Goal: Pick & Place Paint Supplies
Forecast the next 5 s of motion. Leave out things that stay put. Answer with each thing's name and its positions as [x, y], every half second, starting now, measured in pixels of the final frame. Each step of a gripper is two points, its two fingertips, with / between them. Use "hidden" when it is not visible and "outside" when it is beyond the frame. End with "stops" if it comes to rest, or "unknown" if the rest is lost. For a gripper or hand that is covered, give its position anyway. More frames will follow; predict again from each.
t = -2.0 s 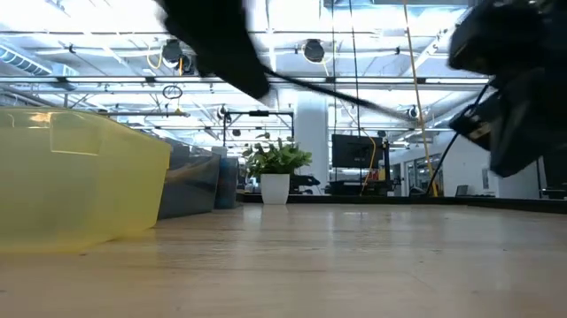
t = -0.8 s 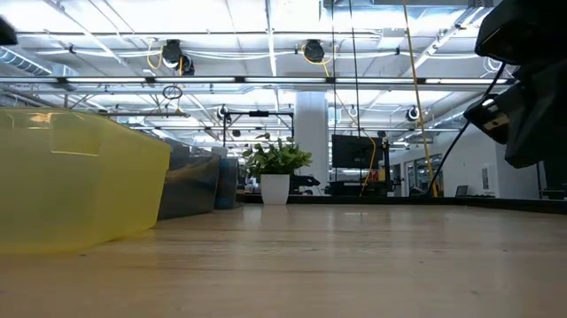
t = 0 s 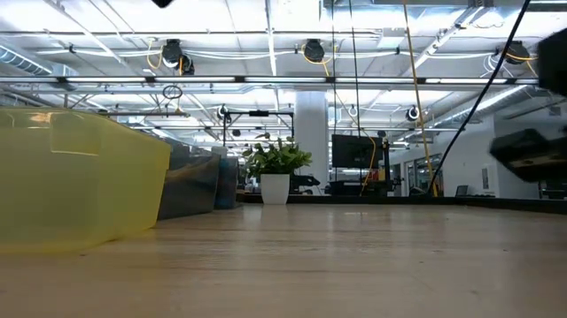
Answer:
black paintbrush with orange tip: hidden [551, 227] [558, 225] [560, 224] [560, 224] [561, 224] [563, 224] [562, 224] [557, 224] [548, 226] [524, 229]
robot's left gripper: outside [245, 13]/outside [248, 14]/outside [249, 16]/outside [249, 16]/outside [249, 16]/outside [249, 16]/outside [250, 18]/outside [250, 18]/outside [294, 26]/[297, 4] [393, 150]/[400, 140]
robot's right gripper: outside [519, 213]/[519, 213] outside outside outside outside outside outside outside outside outside

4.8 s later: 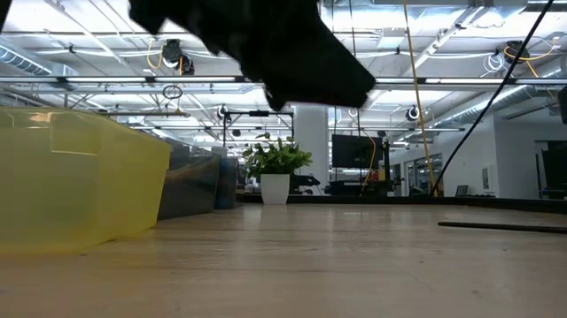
black paintbrush with orange tip: [539, 229] [503, 230] [473, 228] [443, 227] [425, 226] [425, 227] [416, 212] [376, 126] hidden hidden hidden
robot's left gripper: [362, 93]/[368, 78] [393, 203]/[411, 195] [382, 231]/[393, 234] [358, 274]/[358, 275] [356, 276]/[356, 276] [369, 260]/[369, 260] [364, 210]/[364, 210] [322, 125]/[322, 125] [99, 62]/[99, 62] outside outside
robot's right gripper: outside outside outside [520, 272]/[520, 272] [470, 211]/[470, 211] [468, 175]/[464, 177] [473, 178]/[464, 181] [479, 181]/[470, 184] [481, 182]/[471, 185] [477, 175]/[468, 179] [477, 175]/[467, 178]

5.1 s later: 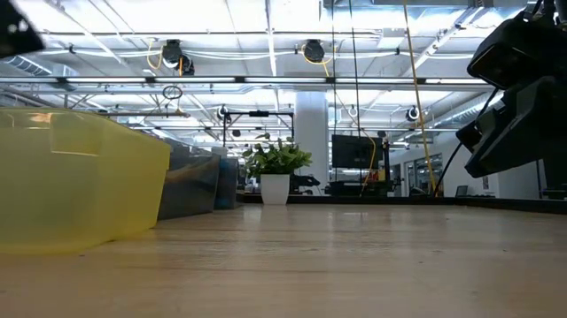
robot's left gripper: outside outside outside [99, 19]/[79, 7] [120, 64]/[106, 55] [127, 70]/[115, 60] stops
robot's right gripper: [477, 175]/[467, 178] [477, 175]/[468, 179] [475, 142]/[464, 146] [481, 55]/[469, 63] [507, 60]/[494, 67] [533, 60]/[518, 66] [526, 67]/[512, 71] stops

